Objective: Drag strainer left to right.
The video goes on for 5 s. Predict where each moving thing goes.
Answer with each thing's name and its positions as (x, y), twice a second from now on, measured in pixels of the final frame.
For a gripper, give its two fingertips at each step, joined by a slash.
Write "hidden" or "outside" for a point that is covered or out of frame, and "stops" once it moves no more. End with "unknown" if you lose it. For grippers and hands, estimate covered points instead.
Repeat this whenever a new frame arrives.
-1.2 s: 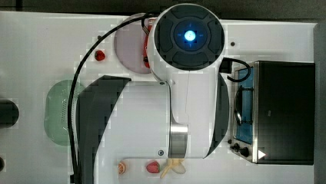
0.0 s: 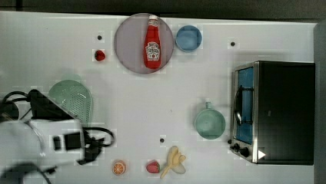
green oval strainer: (69, 112) (69, 112) (68, 113) (64, 117) (70, 115) (80, 114) (97, 114) (117, 112) (138, 111) (157, 112) (171, 113)
gripper: (94, 142)/(66, 121) (73, 141)/(58, 119) (67, 137)/(62, 113) (82, 138)/(81, 118) (90, 131)/(90, 111) (99, 127)/(99, 106) (112, 127)/(114, 107) (134, 123)/(136, 103) (154, 123)/(156, 102) (173, 123)/(173, 103) (184, 126)/(185, 106)

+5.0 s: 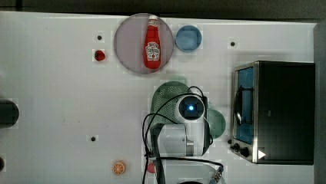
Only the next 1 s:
gripper: (184, 127)/(185, 107) (186, 121)/(181, 99) (185, 126)/(172, 97)

